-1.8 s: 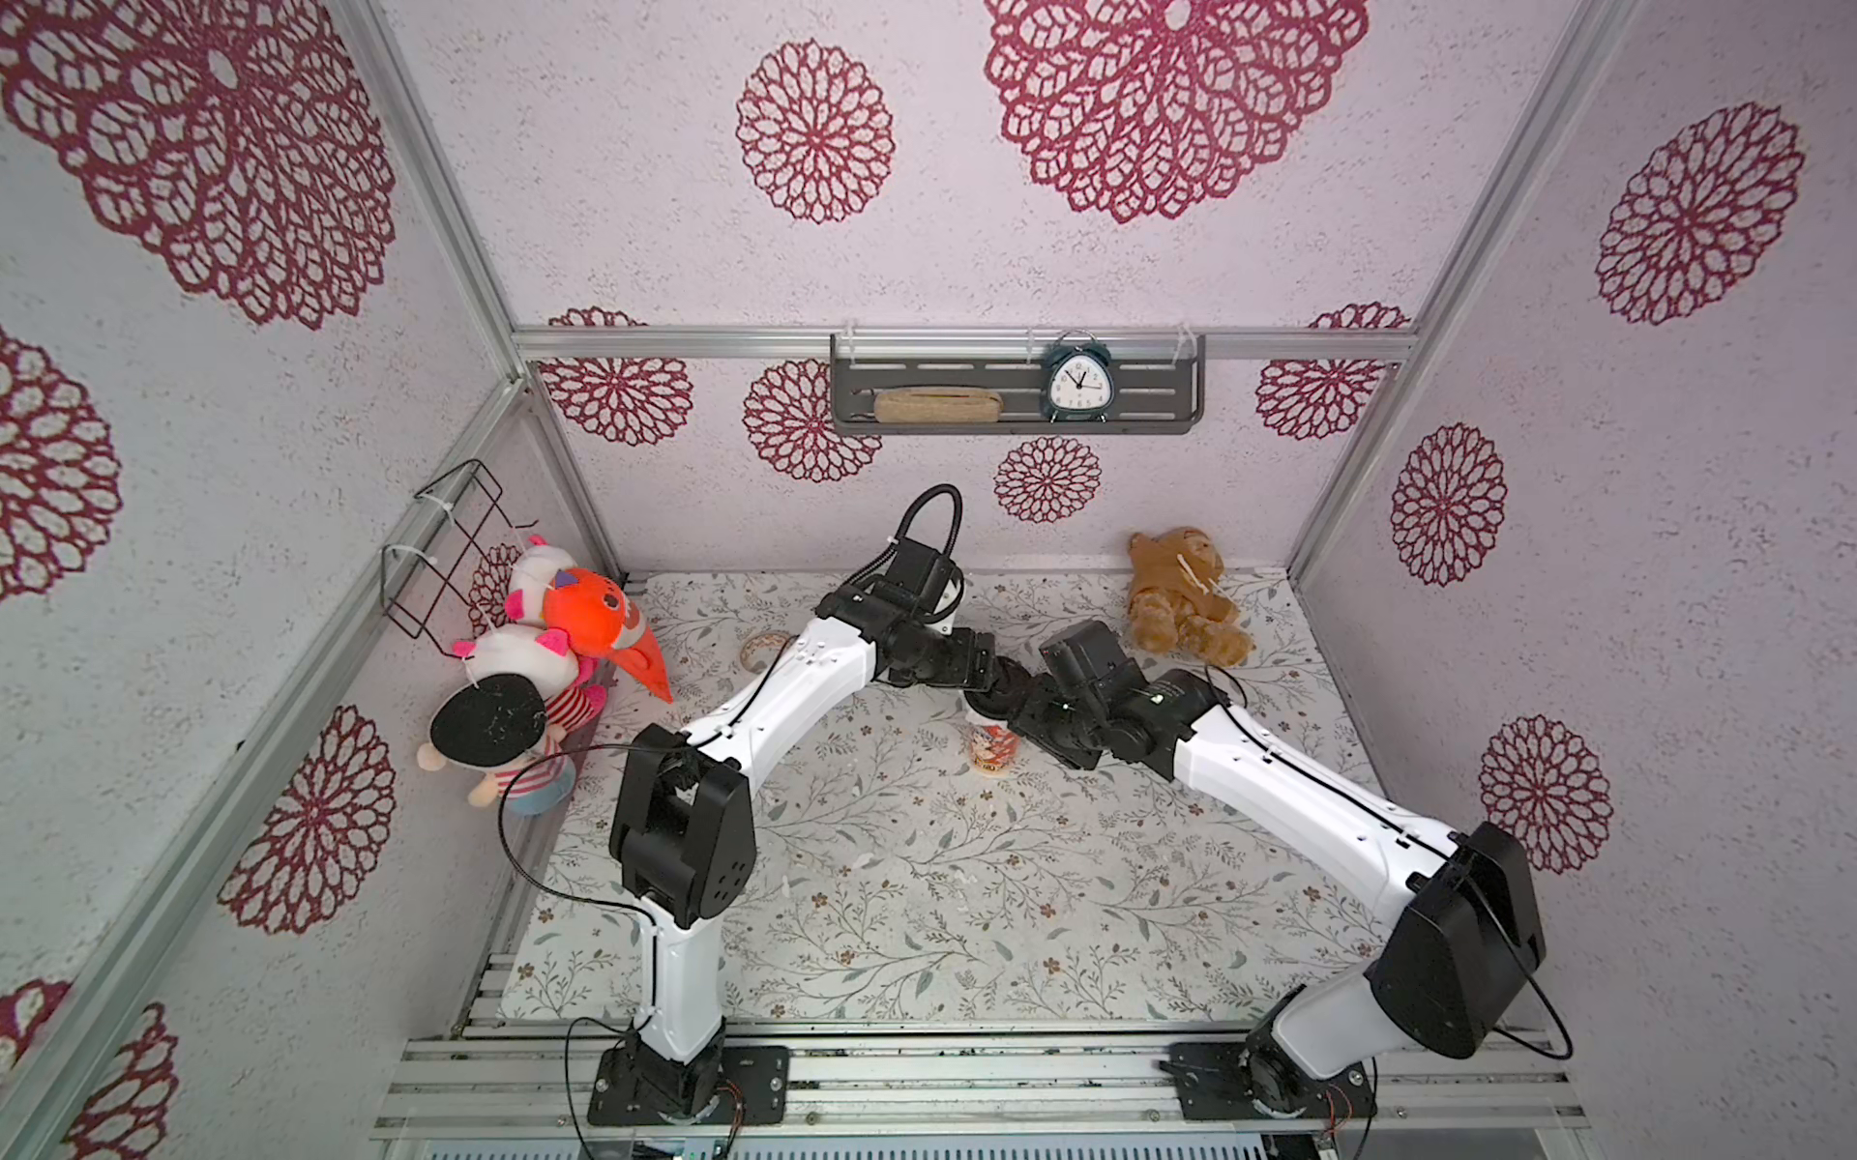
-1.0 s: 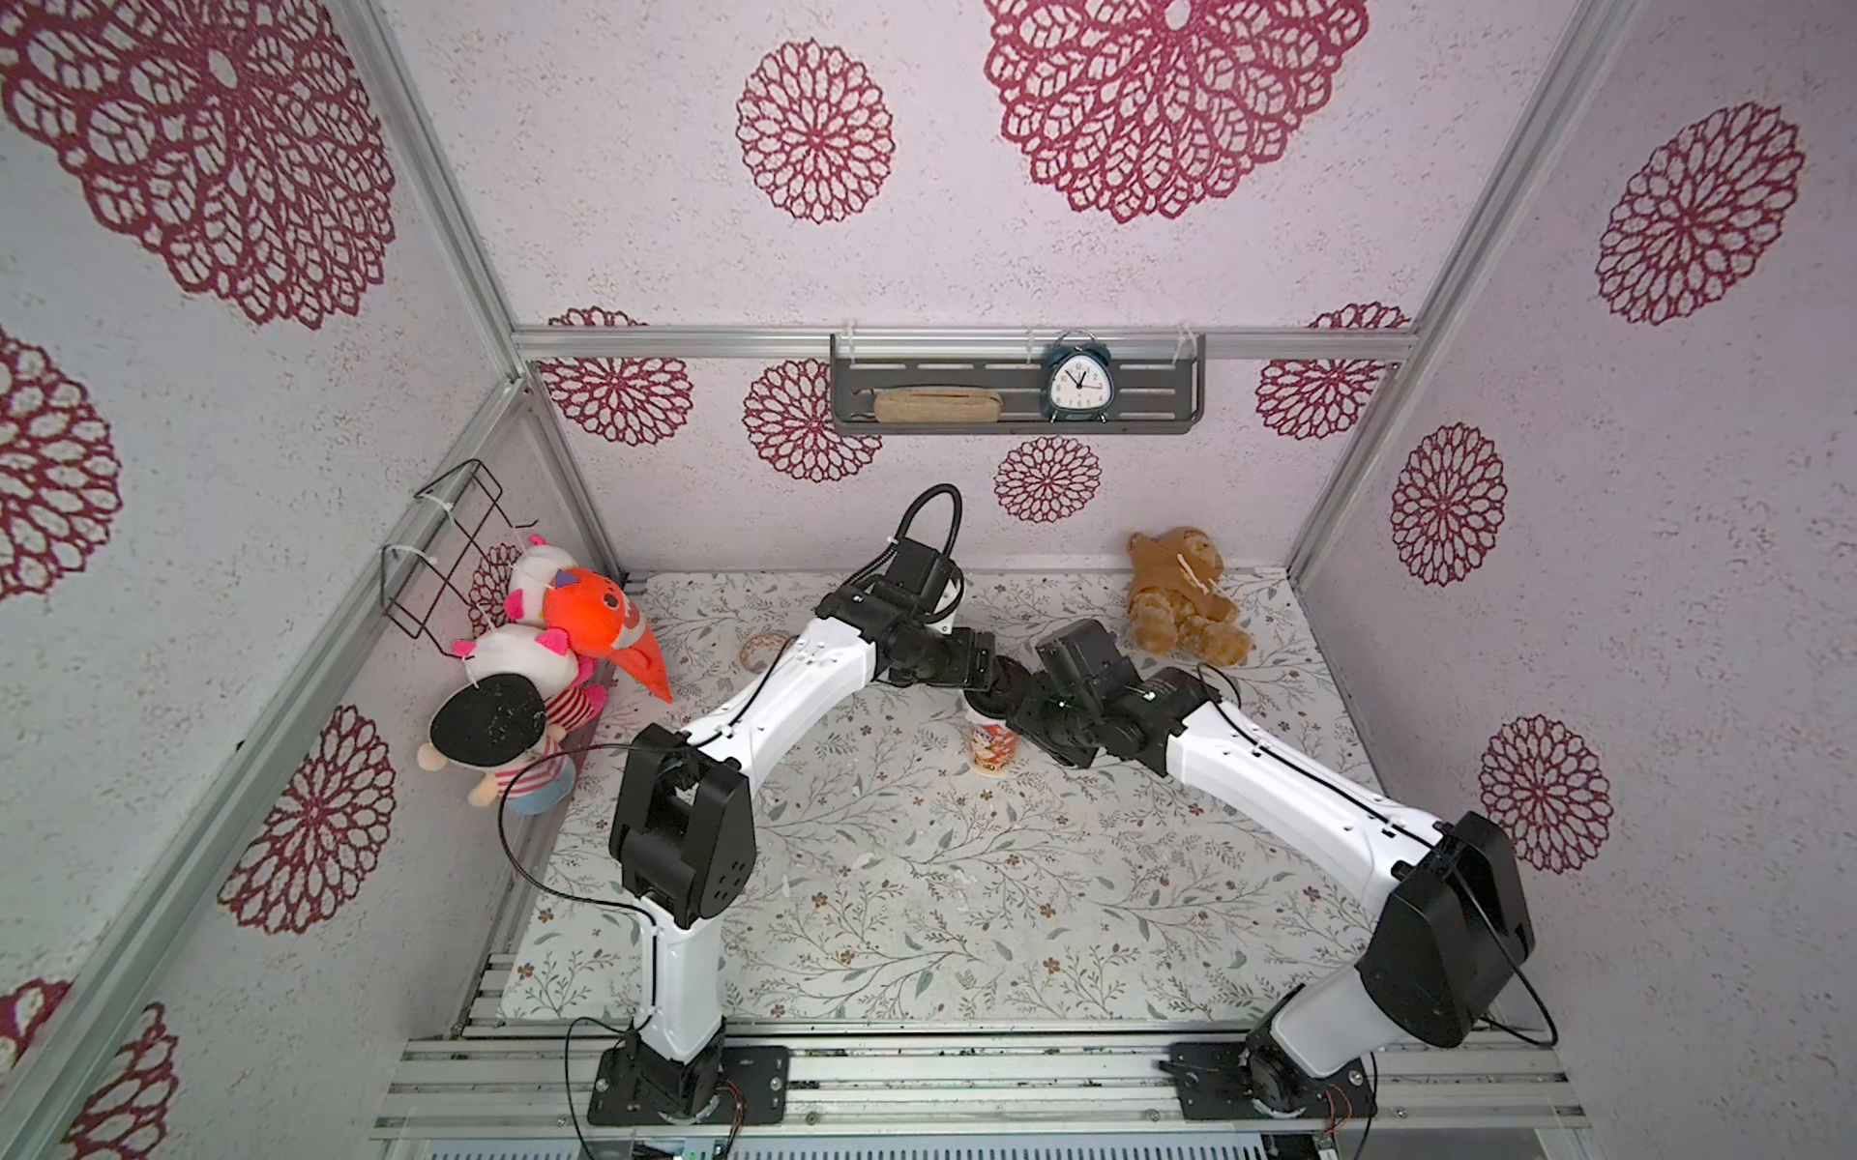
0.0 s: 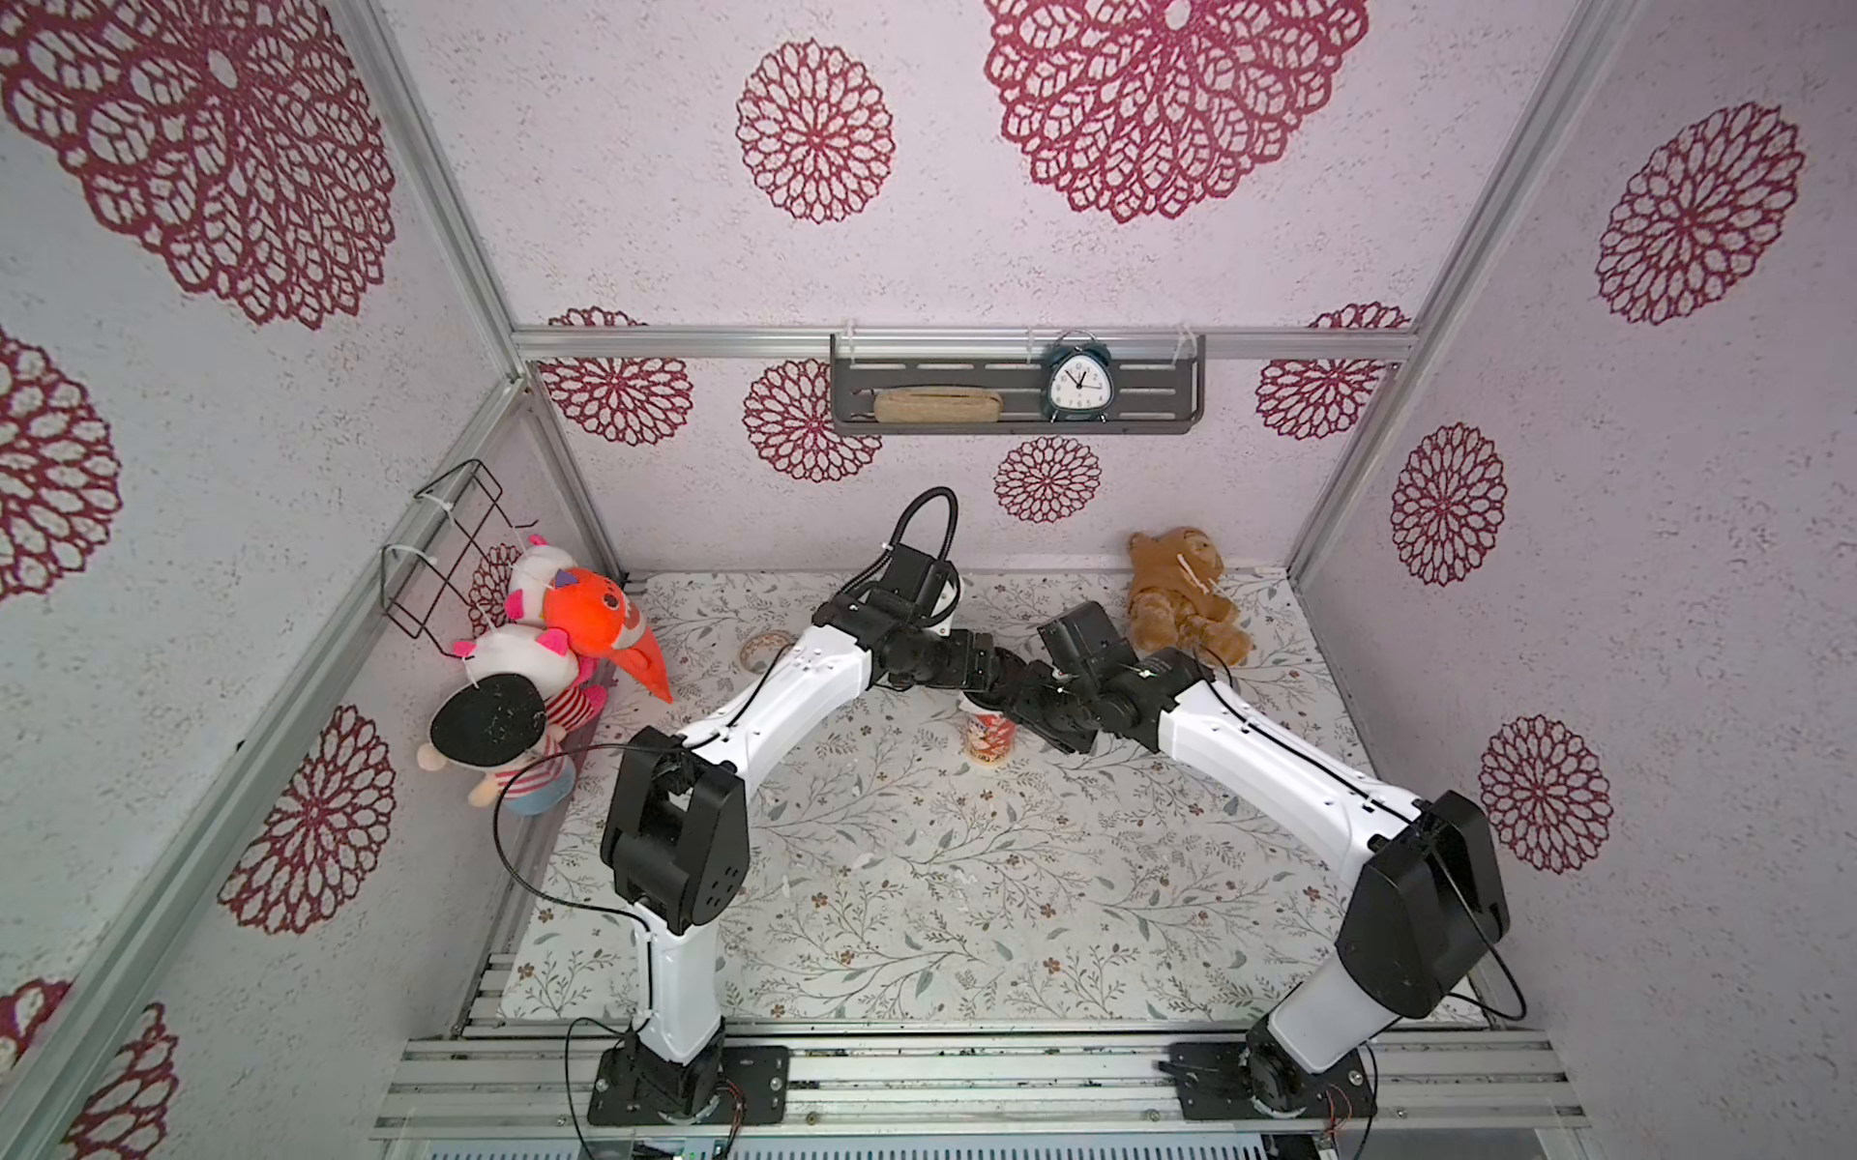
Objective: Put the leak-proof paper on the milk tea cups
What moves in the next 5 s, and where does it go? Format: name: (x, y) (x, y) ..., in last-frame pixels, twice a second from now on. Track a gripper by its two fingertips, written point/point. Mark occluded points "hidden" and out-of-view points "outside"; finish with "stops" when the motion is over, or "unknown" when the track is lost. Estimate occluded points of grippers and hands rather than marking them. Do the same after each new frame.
robot's left gripper: (938, 672)/(996, 673) (936, 667)/(995, 669) (947, 644)/(1009, 647) (926, 621)/(990, 625) (896, 639)/(954, 634) (935, 665)/(995, 657) (934, 677)/(993, 668) stops
robot's right gripper: (1005, 704)/(1034, 722) (1058, 664)/(1097, 680) (1055, 670)/(1094, 682) (1062, 638)/(1099, 644) (1037, 622)/(1069, 618) (1025, 626)/(1052, 614) (1018, 638)/(1042, 625) (1010, 643)/(1032, 630) (1006, 648)/(1026, 635) (997, 650)/(1016, 635) (992, 652)/(1011, 638)

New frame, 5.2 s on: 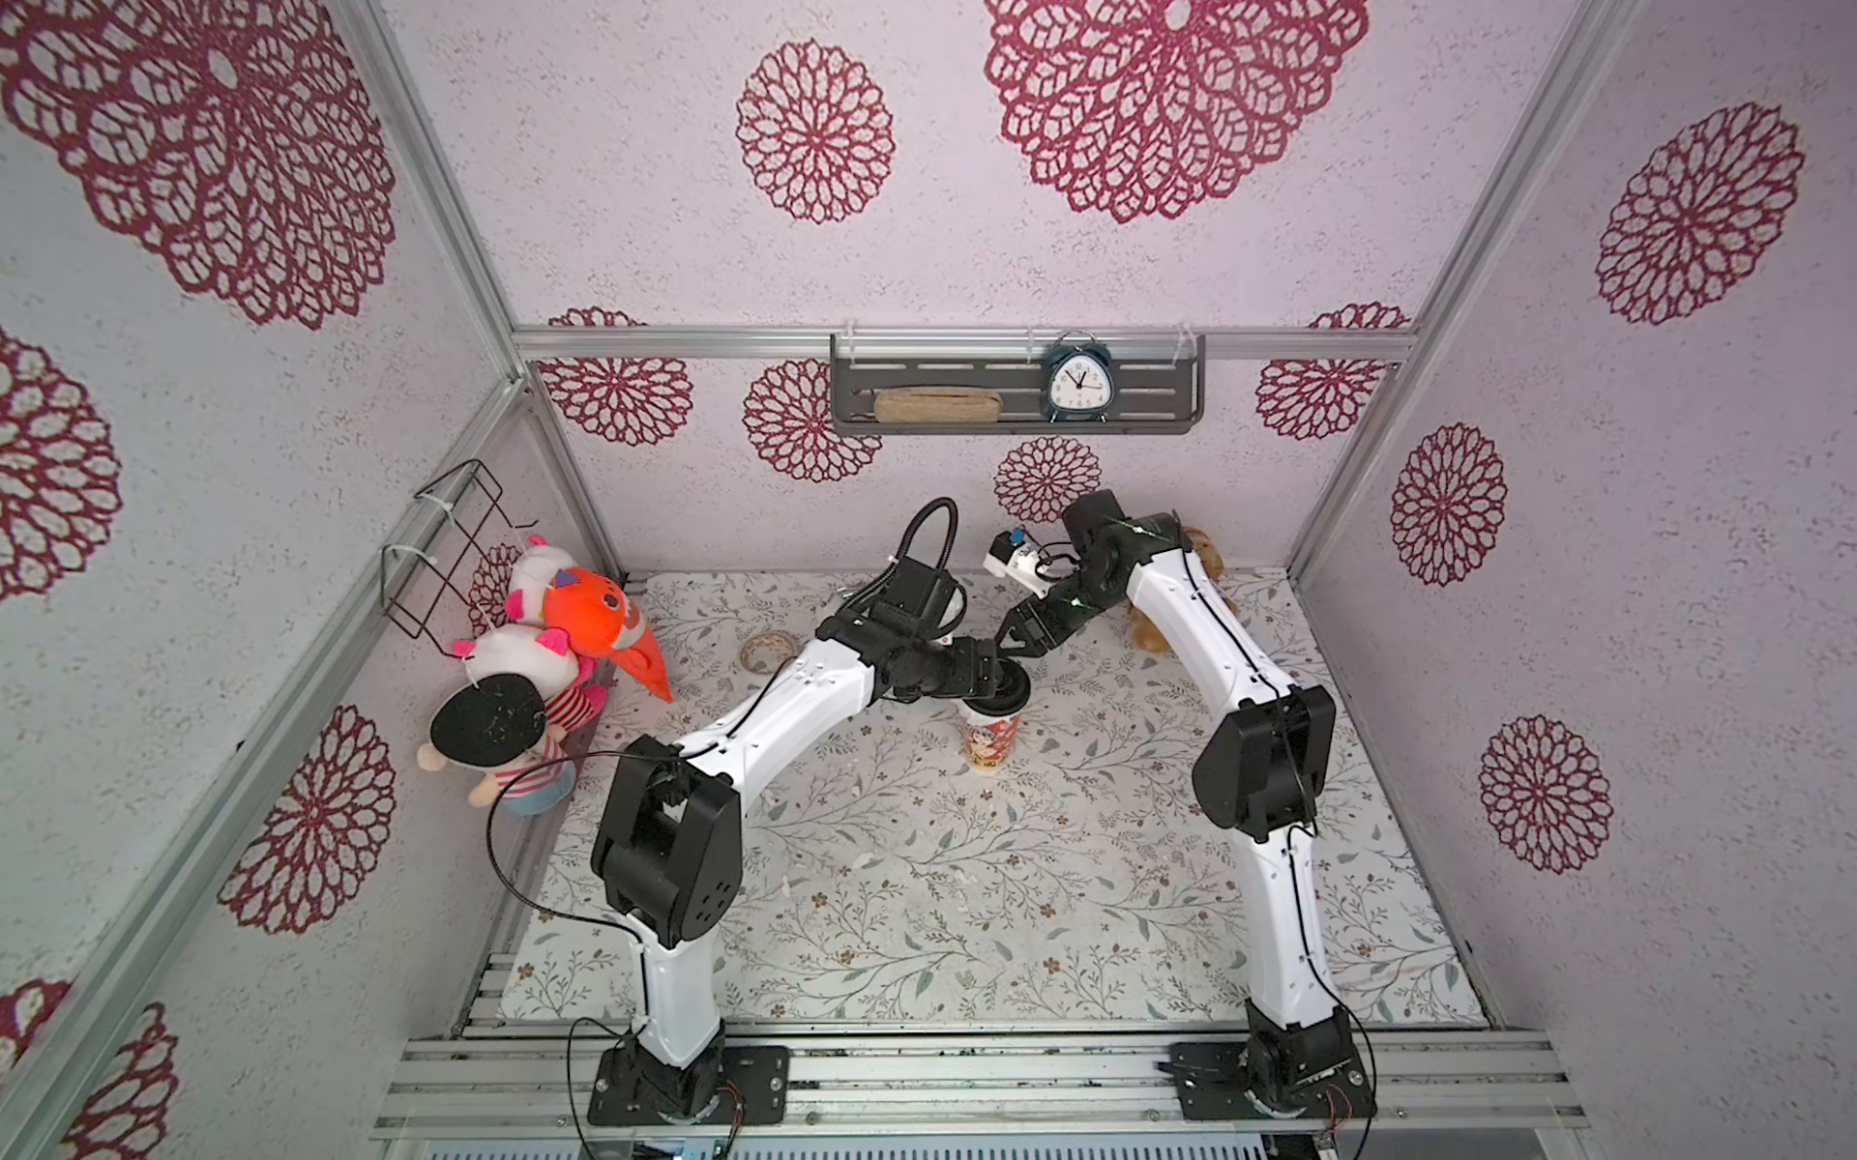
robot's left gripper: (940, 685)/(998, 682) (941, 685)/(998, 681) (937, 685)/(994, 681) (937, 686)/(995, 680) (937, 682)/(995, 677) (932, 662)/(993, 659) (884, 669)/(937, 660) (913, 668)/(962, 660) (916, 676)/(963, 668) stops
robot's right gripper: (992, 656)/(1009, 641) (992, 647)/(1019, 636) (1045, 620)/(1089, 627) (1008, 670)/(1047, 683) (1001, 669)/(1028, 681) stops

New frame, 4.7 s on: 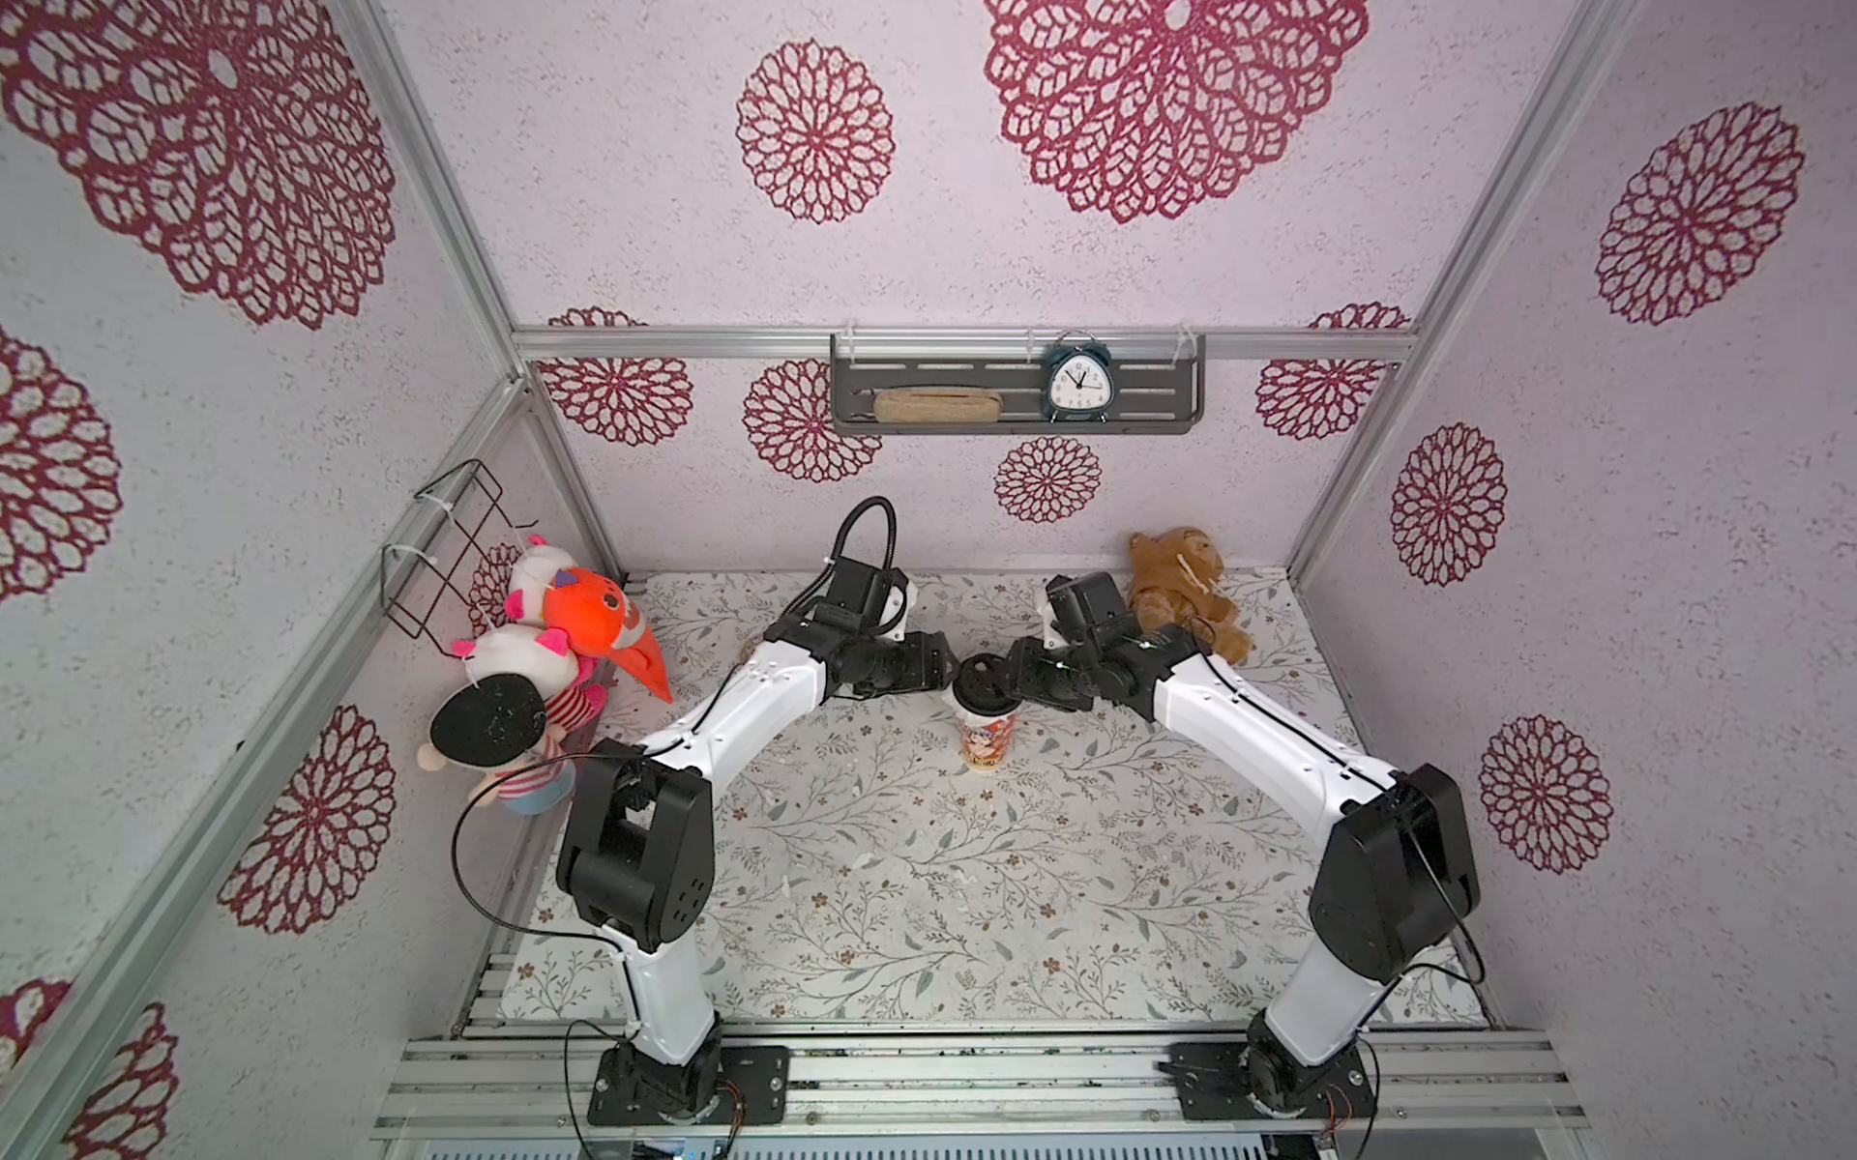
robot's left gripper: (909, 682)/(957, 676) (923, 685)/(968, 678) (928, 686)/(972, 679) (920, 672)/(977, 667) (932, 631)/(996, 630) (930, 635)/(995, 635) (927, 629)/(991, 630) (738, 632)/(814, 619) (635, 775)/(709, 751) (630, 718)/(701, 697) (630, 719)/(702, 698)
robot's right gripper: (996, 680)/(1024, 687) (1003, 679)/(1031, 687) (1007, 678)/(1035, 686) (1008, 678)/(1036, 686) (1007, 677)/(1036, 685) (1005, 678)/(1044, 688) (1010, 665)/(1055, 675) (1165, 653)/(1219, 667) (1220, 801)/(1282, 814) (1199, 721)/(1272, 731) (1196, 727)/(1269, 735)

